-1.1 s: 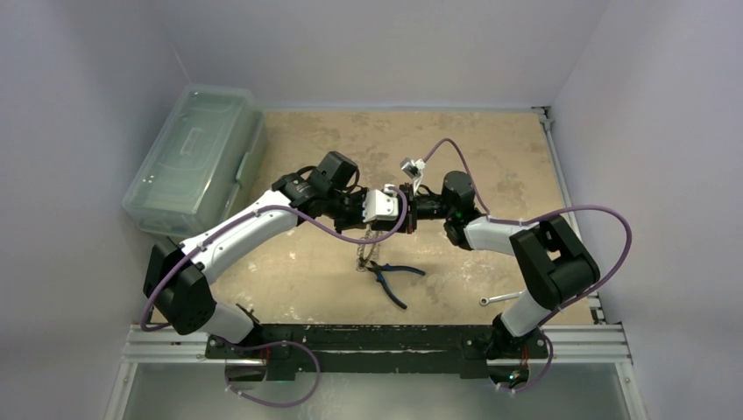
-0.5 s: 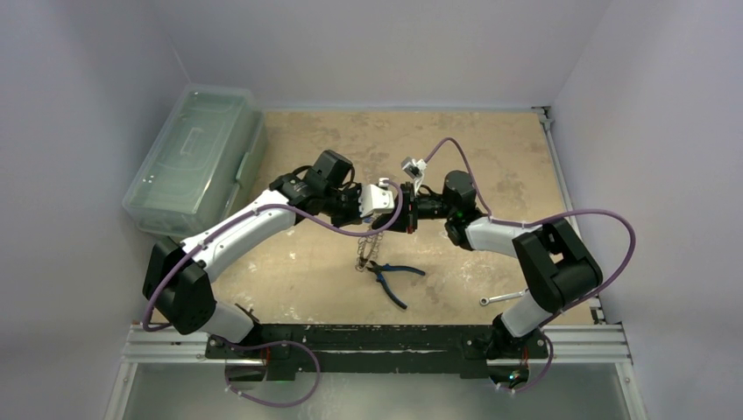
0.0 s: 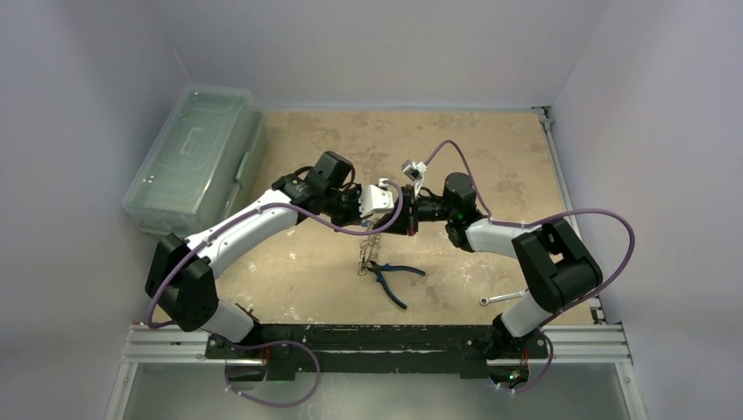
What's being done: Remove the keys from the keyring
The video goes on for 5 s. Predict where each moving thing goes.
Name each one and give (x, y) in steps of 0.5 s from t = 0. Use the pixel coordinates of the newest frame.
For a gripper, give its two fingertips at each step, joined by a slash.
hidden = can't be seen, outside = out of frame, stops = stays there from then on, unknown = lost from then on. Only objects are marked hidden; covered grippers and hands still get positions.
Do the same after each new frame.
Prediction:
large metal keyring: (369, 246) (389, 232) (408, 221) (419, 230) (420, 233) (420, 233) (420, 233) (419, 234) (415, 232) (439, 204) (476, 176)
key with blue tag: (367, 223) hidden hidden hidden (427, 209) (425, 207) (430, 201) (429, 201) (428, 202) (428, 198) hidden
robot's left gripper: (361, 222)/(361, 223) (359, 217)/(359, 218) (356, 210)/(356, 211) (351, 205)/(351, 206) (351, 205)/(352, 206) (347, 193)/(347, 194) stops
robot's right gripper: (373, 227)/(373, 227) (395, 209)/(395, 209) (410, 196)/(410, 195) (410, 201)/(410, 201) (413, 194)/(422, 189) (419, 233)/(426, 214) (422, 257)/(421, 233) (424, 262)/(421, 242) (413, 253)/(412, 248) (435, 213)/(436, 207) (472, 184)/(476, 180)

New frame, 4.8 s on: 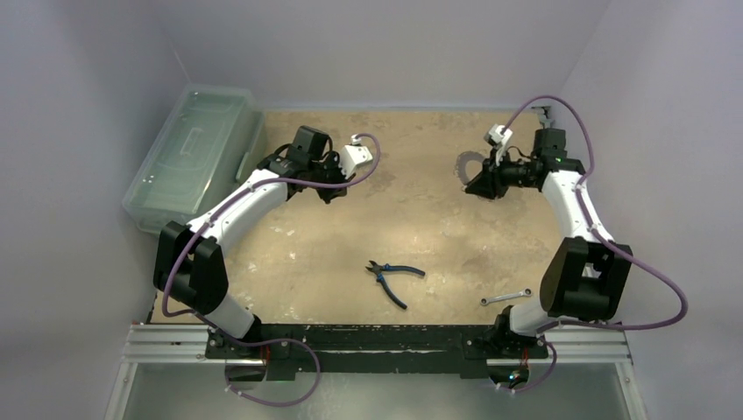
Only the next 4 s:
large metal keyring: (474, 171) (479, 184) (448, 195) (425, 201) stops
robot's left gripper: (346, 192)/(346, 193) (344, 189)/(344, 190) (333, 186)/(333, 187) (324, 198)/(324, 199) (323, 207)/(323, 207) (319, 206)/(325, 212) (313, 190)/(332, 208) (308, 142)/(334, 158) (303, 163)/(330, 173)
robot's right gripper: (465, 188)/(469, 184) (462, 195)/(467, 191) (425, 212)/(429, 209) (407, 212)/(413, 207) (405, 199)/(418, 189) (425, 195)/(438, 186) (424, 195)/(437, 186) (441, 166)/(465, 149) (461, 174)/(485, 168)

